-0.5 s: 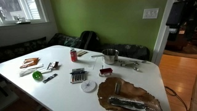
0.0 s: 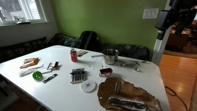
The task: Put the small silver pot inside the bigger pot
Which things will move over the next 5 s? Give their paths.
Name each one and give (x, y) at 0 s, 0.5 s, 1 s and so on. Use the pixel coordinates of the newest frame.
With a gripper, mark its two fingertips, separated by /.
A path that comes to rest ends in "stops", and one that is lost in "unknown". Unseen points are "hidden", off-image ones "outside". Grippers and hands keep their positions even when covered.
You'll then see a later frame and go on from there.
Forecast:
gripper: (174, 37)/(159, 40) (166, 42)/(152, 46) (166, 44)/(152, 47) (155, 50)/(142, 51) (148, 56)/(136, 57) (139, 56)/(129, 55) (128, 61)/(118, 60) (127, 61)/(117, 60) (129, 62)/(120, 62) (131, 65)/(123, 65) (126, 64)/(123, 64)

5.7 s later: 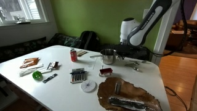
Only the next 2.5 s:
small silver pot: (120, 58) (119, 53) (118, 48) (118, 45) hidden hidden
gripper: (123, 59)/(122, 59) (123, 47)/(122, 47) (122, 46)/(121, 45) (116, 45)/(115, 44) (108, 50)/(107, 49) (109, 51)/(104, 49)

